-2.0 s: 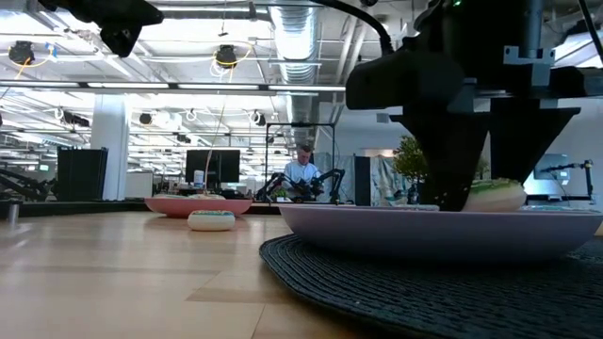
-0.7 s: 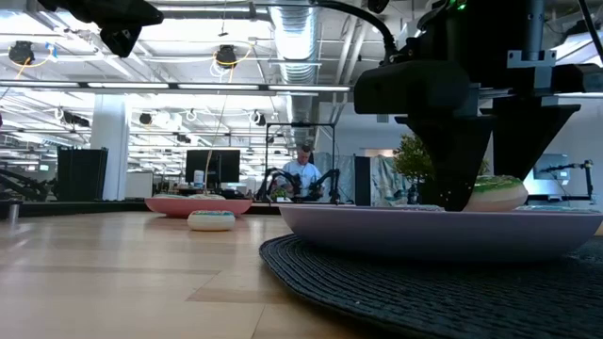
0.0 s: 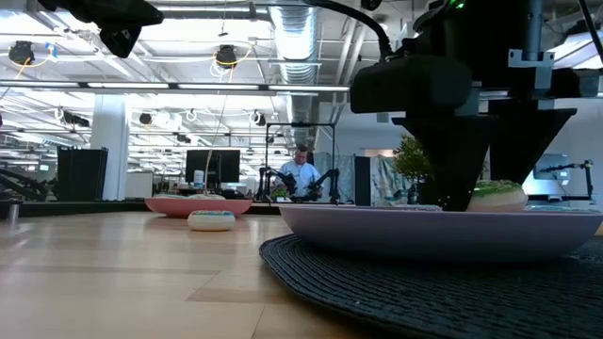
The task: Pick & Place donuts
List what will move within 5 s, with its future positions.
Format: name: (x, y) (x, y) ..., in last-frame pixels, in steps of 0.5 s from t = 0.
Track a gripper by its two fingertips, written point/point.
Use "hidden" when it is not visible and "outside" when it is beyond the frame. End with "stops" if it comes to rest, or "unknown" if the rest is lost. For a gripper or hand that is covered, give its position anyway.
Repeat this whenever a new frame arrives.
robot's left gripper: (163, 17)/(163, 17) (163, 17)/(163, 17) (163, 17)/(163, 17) (163, 17)/(163, 17) (161, 14)/(161, 14) (164, 22)/(164, 22) (188, 38)/(188, 38) (251, 23)/(251, 23) (333, 90)/(336, 88) (377, 160)/(395, 155) (388, 183)/(415, 179)
robot's right gripper: (458, 213)/(500, 201) (463, 216)/(503, 204) (458, 214)/(505, 199) (459, 176)/(520, 169) (576, 5)/outside outside outside outside (559, 104)/outside (542, 108)/outside (547, 109)/(598, 130)

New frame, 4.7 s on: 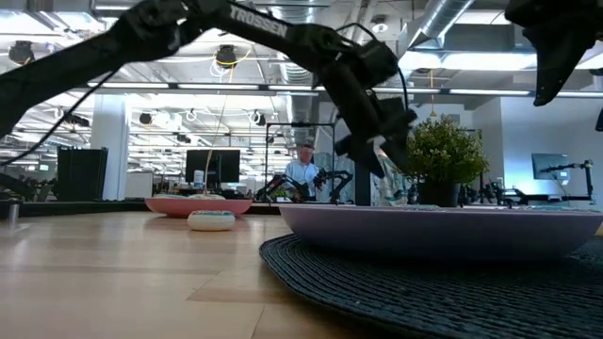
robot's left gripper: (385, 176)/(409, 172) (389, 187)/(416, 183) (390, 217)/(421, 210) (403, 211)/(422, 207) (408, 213)/(415, 210) (366, 176)/(371, 175) (352, 151)/(353, 151) (360, 190)/(377, 187) (360, 206)/(379, 206) (362, 206)/(375, 207) (362, 205)/(372, 205)
robot's right gripper: (543, 108)/(601, 130) (558, 108)/outside (567, 105)/outside (567, 105)/outside (567, 105)/outside (553, 104)/(594, 121) (547, 102)/(585, 116) stops

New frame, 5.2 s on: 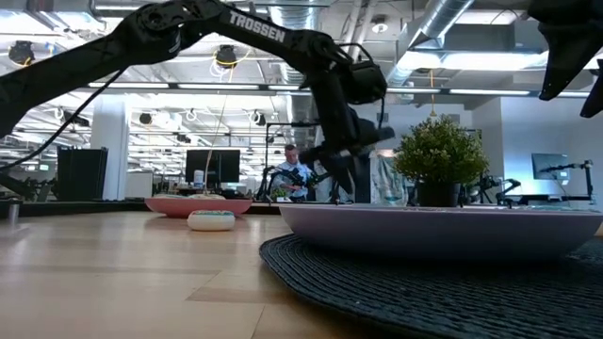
pale yellow donut: hidden hidden hidden hidden hidden hidden (291, 181) (260, 182) (236, 191) (232, 192) (228, 193)
robot's left gripper: (352, 192)/(361, 191) (352, 188)/(362, 186) (351, 210)/(372, 210) (358, 214)/(375, 216) (363, 222)/(374, 223) (333, 188)/(341, 187) (284, 184)/(290, 185) (245, 191)/(252, 189) (221, 200)/(228, 200) (211, 200)/(218, 201) (215, 200)/(224, 201)
robot's right gripper: (547, 101)/(585, 116) (546, 101)/(585, 116) (545, 99)/(584, 116) (543, 100)/(582, 116) (543, 100)/(583, 116) (542, 102)/(581, 117) (535, 98)/(575, 116) (513, 104)/(556, 120) (494, 104)/(537, 122) (483, 105)/(524, 122) (485, 106)/(526, 123)

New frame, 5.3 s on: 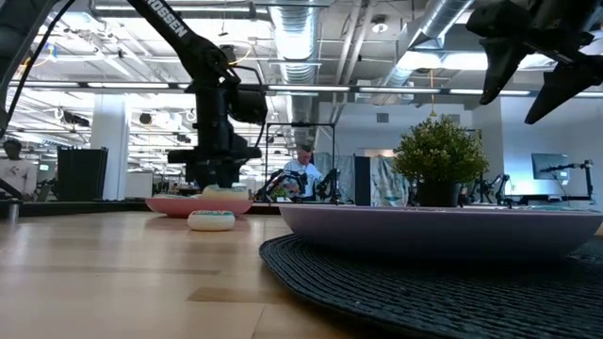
robot's left gripper: (209, 201)/(224, 201) (203, 197)/(223, 198) (231, 151)/(247, 151) (309, 100)/(309, 100) (351, 47)/(351, 47) (298, 28)/(298, 28) outside outside outside outside outside
robot's right gripper: (485, 106)/(526, 123) (485, 105)/(524, 122) (483, 104)/(521, 122) (470, 96)/(508, 118) (472, 97)/(507, 117) (463, 89)/(494, 112) (485, 101)/(534, 119) outside outside outside outside

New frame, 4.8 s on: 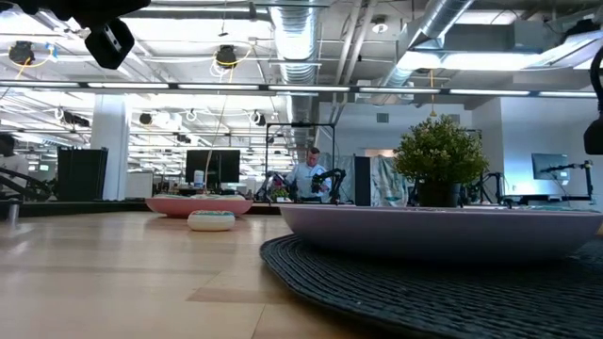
orange and white donut: hidden hidden hidden hidden hidden (376, 99) (372, 182) hidden hidden hidden hidden
robot's left gripper: outside outside outside outside outside (133, 1)/(133, 1) (119, 15)/(119, 15) (116, 17)/(116, 17) (116, 17)/(116, 17) (139, 6)/(138, 4) (164, 32)/(160, 19)
robot's right gripper: outside outside outside outside (493, 93)/(524, 116) (352, 84)/(377, 104) (337, 188)/(372, 194) (348, 212)/(395, 212) (352, 161)/(397, 167) (448, 34)/(471, 57) (541, 83)/(570, 98)

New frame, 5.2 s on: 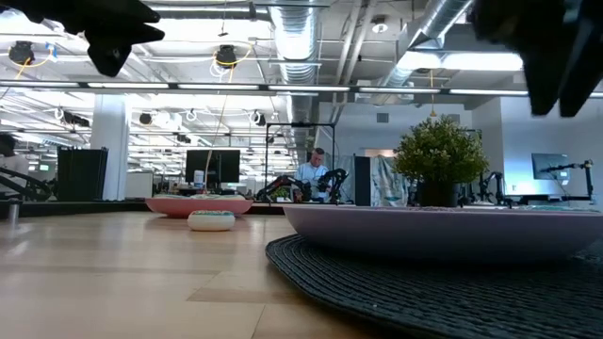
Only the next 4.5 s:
blue-iced donut: hidden hidden hidden hidden hidden (416, 137) (340, 148) (265, 160) (219, 175) (219, 188)
robot's left gripper: (164, 32)/(160, 18) (165, 34)/(162, 20) (168, 38)/(166, 25) (169, 41)/(168, 29) (169, 41)/(168, 29) (170, 45)/(171, 35) (170, 47)/(171, 38) (170, 48)/(172, 38) stops
robot's right gripper: (540, 116)/(565, 117) (547, 188)/(563, 187) (557, 209)/(569, 208) (555, 216)/(563, 215) (549, 230)/(559, 229) (409, 144)/(420, 155) (282, 120)/(291, 130) (221, 156)/(232, 164) (226, 171)/(240, 179) (223, 171)/(241, 181)

